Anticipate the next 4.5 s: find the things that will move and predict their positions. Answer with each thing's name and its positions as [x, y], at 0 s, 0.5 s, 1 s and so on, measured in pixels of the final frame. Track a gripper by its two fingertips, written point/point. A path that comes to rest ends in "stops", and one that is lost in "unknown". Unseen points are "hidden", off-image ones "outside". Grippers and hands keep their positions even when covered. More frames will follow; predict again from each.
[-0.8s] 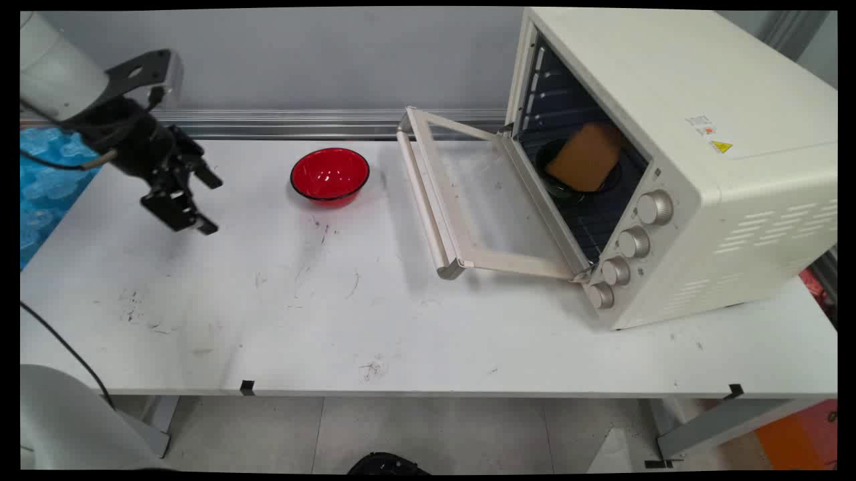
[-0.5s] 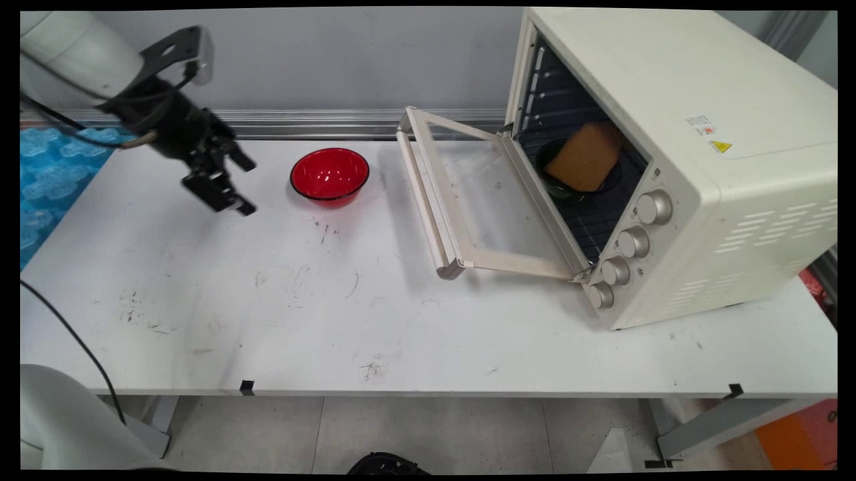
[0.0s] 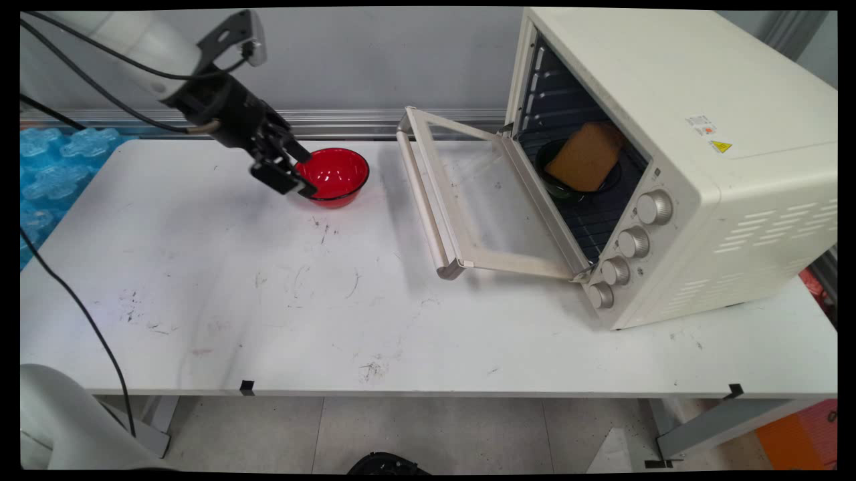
oven door with glass window: [490, 195] [490, 195] [490, 195] [490, 195] [490, 195] [490, 195] [490, 194] [493, 190] [497, 183] [504, 174]
black robot gripper: [313, 192]/[308, 159] [339, 190]/[339, 182] [364, 199]/[365, 194] [381, 201]/[382, 196] [397, 203]/[399, 198] [413, 204]/[413, 199] [419, 203]/[419, 198] [423, 196]/[423, 190] [431, 180]/[431, 175] [445, 159]/[445, 154]

